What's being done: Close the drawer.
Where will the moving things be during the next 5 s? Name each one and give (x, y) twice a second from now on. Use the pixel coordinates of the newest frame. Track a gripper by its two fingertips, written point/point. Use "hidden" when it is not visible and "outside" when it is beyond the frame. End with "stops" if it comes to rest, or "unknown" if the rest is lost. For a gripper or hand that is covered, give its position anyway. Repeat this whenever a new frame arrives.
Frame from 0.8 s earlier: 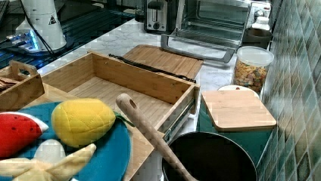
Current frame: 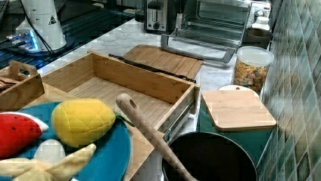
wooden drawer with black handle: (123, 92) (123, 92) (123, 92) (123, 92) (123, 92) (106, 105) (90, 119) (73, 132) (70, 135) stops
black robot gripper: outside outside (154, 62)/(157, 63) (155, 66)/(158, 66) (156, 71)/(159, 71) (141, 83)/(144, 84) (127, 95)/(129, 96) (112, 107)/(115, 108) (108, 109)/(111, 110) stops

